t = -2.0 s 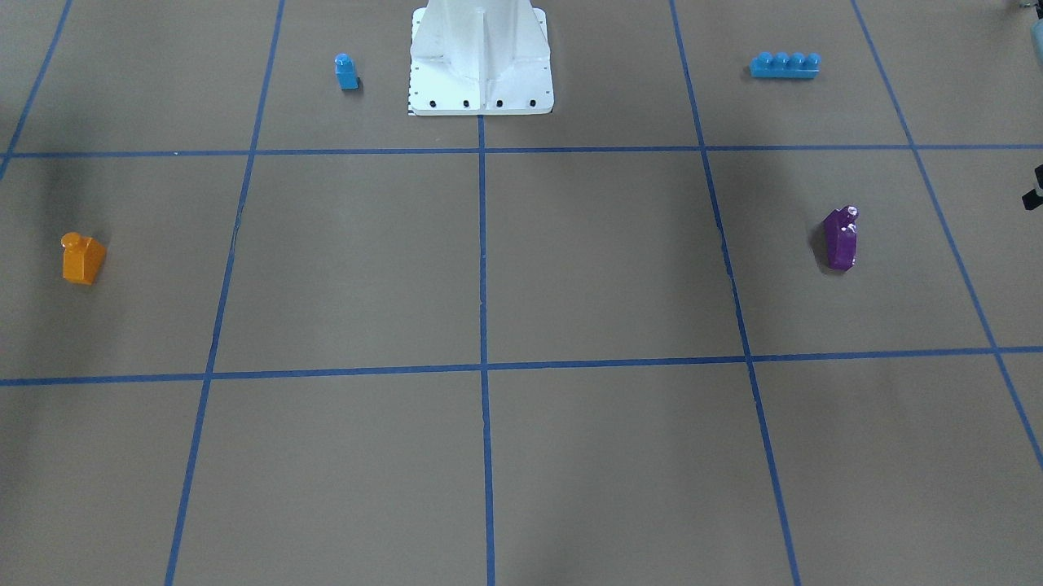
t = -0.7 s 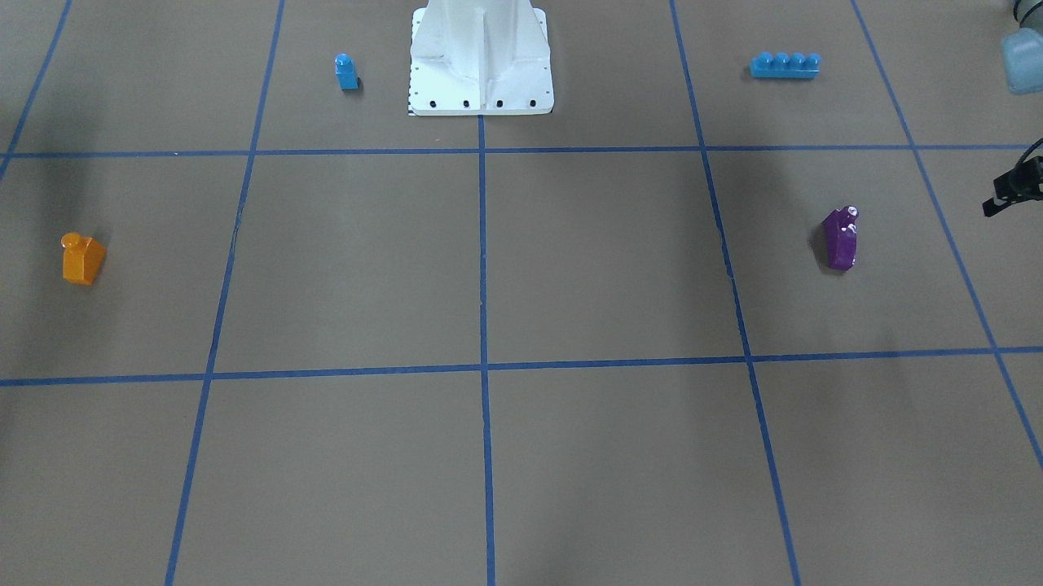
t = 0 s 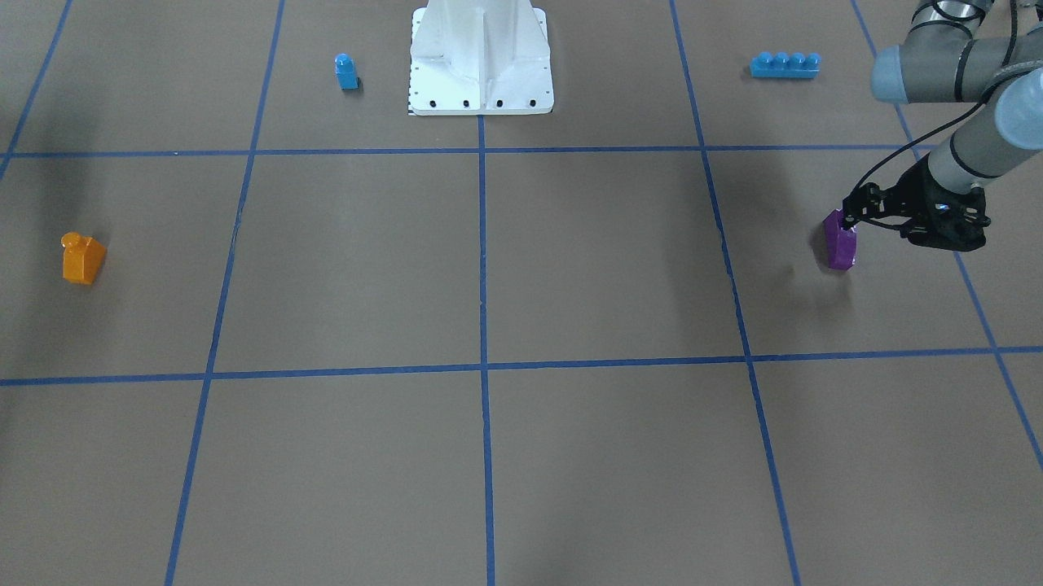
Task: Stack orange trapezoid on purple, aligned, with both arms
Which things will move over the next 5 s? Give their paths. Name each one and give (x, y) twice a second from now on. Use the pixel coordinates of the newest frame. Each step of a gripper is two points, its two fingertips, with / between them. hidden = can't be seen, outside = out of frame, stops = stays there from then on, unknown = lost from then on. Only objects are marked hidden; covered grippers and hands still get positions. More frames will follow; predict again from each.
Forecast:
purple trapezoid block: (841, 238) (836, 239) (830, 241) (727, 236) (602, 230) (557, 240) (520, 250) (483, 261) stops
robot's left gripper: (901, 234)/(848, 227) (864, 231)/(815, 222) (839, 230)/(820, 226) (776, 235)/(756, 233) (608, 214)/(588, 213) (505, 231)/(485, 232) (483, 240)/(463, 241) (489, 248)/(469, 249) (490, 247)/(469, 247) (495, 244)/(456, 244) (495, 234)/(436, 234)
robot's right gripper: outside outside outside outside (2, 213)/outside (44, 220)/outside (51, 219)/outside (55, 219)/outside (64, 221)/(2, 234) (76, 221)/(15, 234) (105, 238)/(44, 245)

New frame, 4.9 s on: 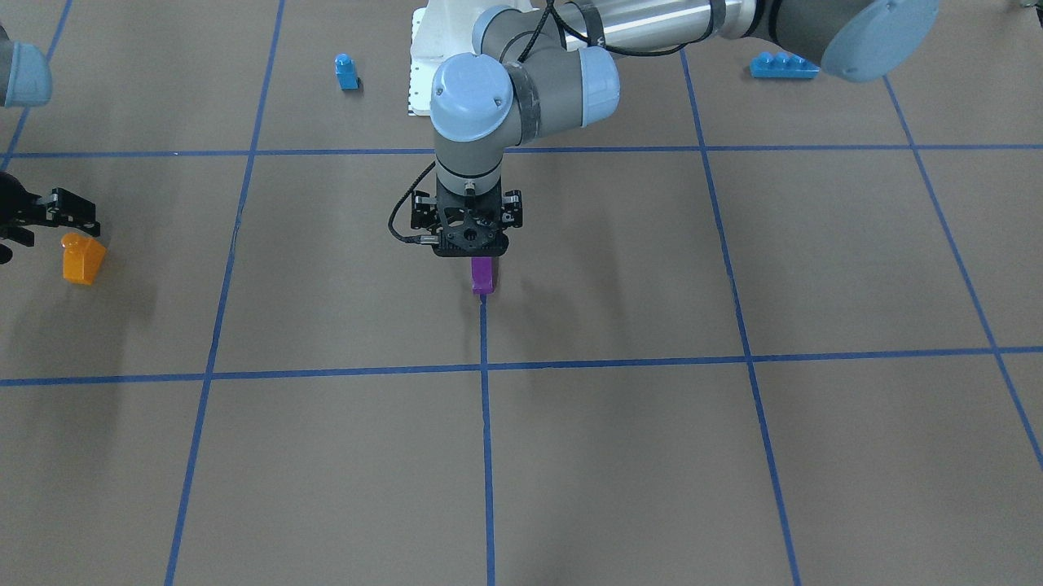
orange trapezoid block: (81, 259) (81, 259) (86, 257) (93, 255) (213, 241) (374, 224) (437, 220) (481, 218) (481, 223) (478, 228) (475, 233)
robot's left gripper: (495, 235)/(437, 235) (495, 234)/(436, 234) (495, 234)/(436, 235) (496, 235)/(437, 236) (545, 240)/(487, 240) (666, 222)/(610, 217) (719, 218)/(663, 212) stops
robot's right gripper: (97, 232)/(36, 241) (112, 248)/(50, 249) (110, 255)/(55, 256) (108, 255)/(87, 256) (178, 253)/(156, 253) (380, 231)/(358, 231) (491, 211)/(470, 211) (497, 219)/(477, 220) (490, 231)/(470, 232) stops

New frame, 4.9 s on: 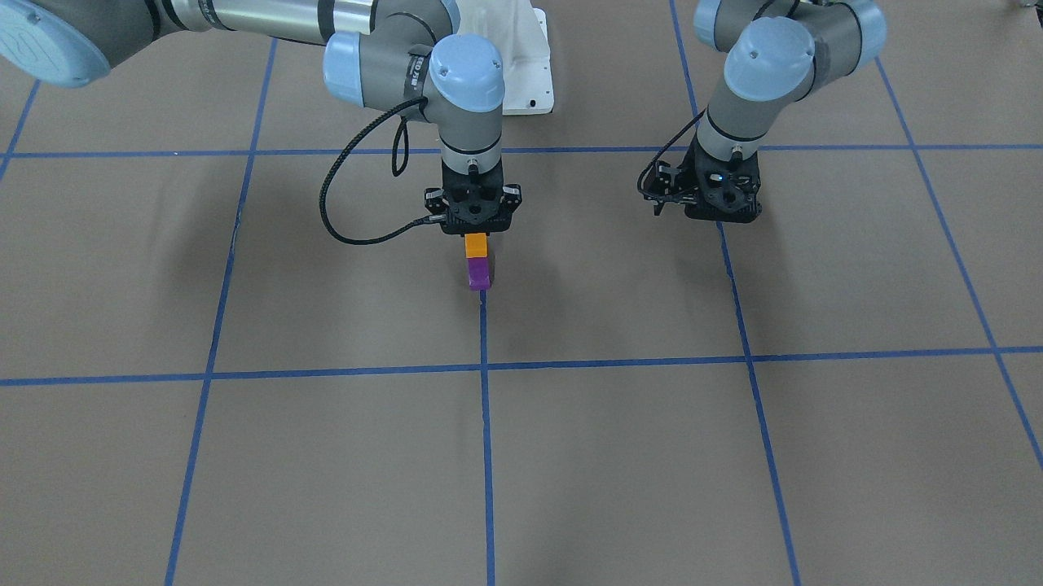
robot's left gripper: (714, 216)/(658, 211) (714, 216)/(658, 211) (713, 216)/(657, 211) (712, 215)/(657, 211) (712, 215)/(656, 211) (715, 212)/(659, 208) (765, 213)/(707, 206) (896, 224)/(833, 209) (996, 200)/(933, 184) (1041, 204)/(976, 192) outside/(985, 197)
robot's right gripper: (485, 236)/(465, 237) (482, 239)/(462, 240) (482, 239)/(462, 240) (483, 239)/(460, 240) (502, 229)/(447, 232) (417, 211)/(356, 213) (240, 231)/(177, 222) (24, 242)/outside outside outside outside

